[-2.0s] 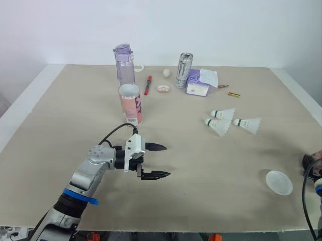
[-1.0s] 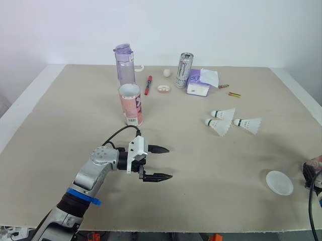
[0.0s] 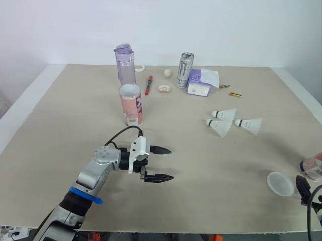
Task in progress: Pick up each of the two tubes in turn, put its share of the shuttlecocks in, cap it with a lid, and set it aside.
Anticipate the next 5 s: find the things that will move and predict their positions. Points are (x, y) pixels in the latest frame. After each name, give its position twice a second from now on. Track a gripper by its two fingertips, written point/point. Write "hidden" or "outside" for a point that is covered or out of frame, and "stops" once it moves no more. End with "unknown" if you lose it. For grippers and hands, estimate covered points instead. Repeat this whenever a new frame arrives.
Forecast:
pink shuttlecock tube: (131, 105) (132, 105) (133, 105) (133, 104) (133, 104) (133, 102) (134, 101) (137, 101) (139, 102) (140, 102) (152, 120)
left gripper: (172, 152)/(175, 177) (150, 141)/(159, 160) (129, 130)/(144, 143) (121, 120)/(138, 130) (121, 115)/(137, 124) (124, 112)/(140, 120) (127, 109)/(143, 117) (130, 108)/(147, 116) (133, 107)/(149, 115) (135, 107)/(148, 115) (148, 121)/(155, 135)
right gripper: (321, 173)/(297, 176) (260, 152)/(245, 162) (200, 130)/(193, 149) (183, 124)/(178, 145) (181, 124)/(176, 144) (182, 124)/(176, 145) (183, 124)/(176, 145) (184, 125)/(177, 146) (184, 125)/(177, 146) (184, 125)/(177, 146) (186, 129)/(178, 152)

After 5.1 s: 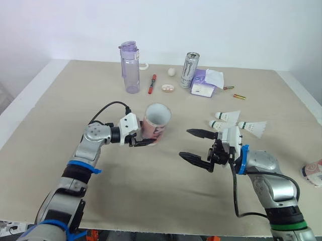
pink shuttlecock tube: (155, 124) (164, 139) (169, 140) (173, 141) (173, 141) (173, 141) (173, 139) stops
white shuttlecock: (223, 128) (223, 128) (225, 128) (225, 128) (225, 128) (221, 125) (213, 111) (201, 119) (184, 129) (181, 132) (180, 133)
left gripper: (151, 125)/(156, 140) (158, 140)/(158, 155) (162, 141)/(160, 155) (163, 142)/(161, 155) stops
right gripper: (186, 131)/(179, 154) (194, 138)/(186, 160) (212, 128)/(198, 146) (240, 128)/(221, 136) (231, 129)/(213, 134) (222, 126)/(214, 127) (215, 116)/(210, 120) (204, 126)/(200, 131) (189, 131)/(189, 142) (254, 117)/(238, 125) (277, 119)/(254, 124)

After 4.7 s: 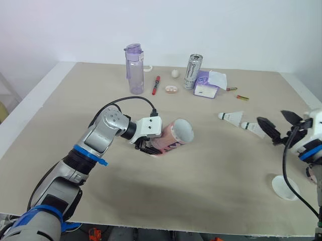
white shuttlecock: (256, 128) (256, 128) (255, 128) (255, 128) (246, 123) (206, 110) (185, 127) (180, 130) stops
white shuttlecock: (231, 117) (231, 117) (231, 117) (231, 117) (230, 119) (228, 123) stops
right gripper: (281, 111)/(257, 118) (274, 125)/(253, 129) (266, 126)/(248, 129) (259, 126)/(246, 128) (248, 124)/(241, 126) (208, 114)/(204, 120) (188, 129)/(186, 139) (207, 113)/(197, 127) (229, 120)/(209, 126) (231, 128)/(211, 129) (227, 125)/(209, 125)

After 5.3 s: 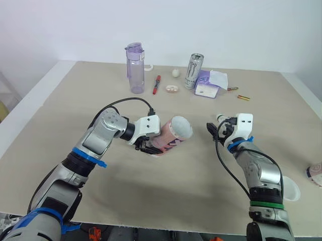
white shuttlecock: (227, 123) (227, 122) (231, 84) (200, 113) (183, 126) (180, 128) (180, 128) hidden hidden hidden hidden
left gripper: (164, 139)/(164, 153) (164, 139)/(164, 153) (164, 139)/(164, 153) (164, 137)/(164, 152) (164, 137)/(164, 152) (164, 137)/(164, 151) (165, 136)/(165, 151) (164, 135)/(165, 150) (162, 134)/(163, 149) (167, 137)/(169, 154) (173, 141)/(176, 158)
right gripper: (225, 123)/(207, 123) (225, 120)/(220, 123) (225, 89)/(220, 91) (198, 117)/(194, 123) (193, 103)/(192, 130) (188, 112)/(188, 128) (179, 125)/(180, 128) (170, 130)/(171, 133) (166, 130)/(167, 133) (195, 135)/(195, 139) (225, 140)/(223, 146)

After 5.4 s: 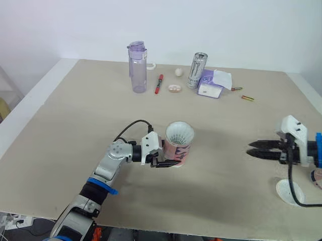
round white plastic lid: (290, 192) (289, 191) (288, 191) (288, 191) (282, 188) (256, 175) (215, 148) (182, 126) (186, 121) (185, 125) (185, 132)
right gripper: (248, 145)/(246, 152) (271, 154)/(268, 170) (284, 162)/(282, 183) (281, 168)/(282, 186) (273, 173)/(274, 182) (251, 162)/(250, 165) (208, 135)/(208, 138) (174, 113)/(175, 116) (178, 107)/(180, 110) (177, 113)/(178, 116) (174, 121)/(175, 124)

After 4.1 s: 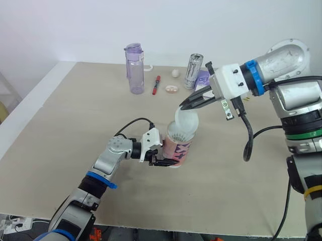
round white plastic lid: (187, 119) (185, 127) (185, 133) (183, 131) (182, 130) (181, 130) (180, 131) stops
left gripper: (177, 143)/(180, 162) (177, 143)/(180, 162) (178, 144)/(181, 162) (177, 144)/(180, 162) (176, 143)/(179, 161) (176, 143)/(179, 161) (176, 144)/(179, 162) (176, 144)/(179, 162) (176, 145)/(179, 163) (177, 145)/(180, 163) (170, 144)/(174, 164)
right gripper: (179, 106)/(181, 109) (176, 115)/(177, 118) (174, 123)/(175, 126) (167, 116)/(177, 131) (181, 107)/(183, 116) (178, 119)/(179, 125) (175, 129)/(176, 131) (174, 131)/(175, 134) (173, 134)/(175, 136) (173, 136)/(174, 138) (175, 137)/(175, 145)

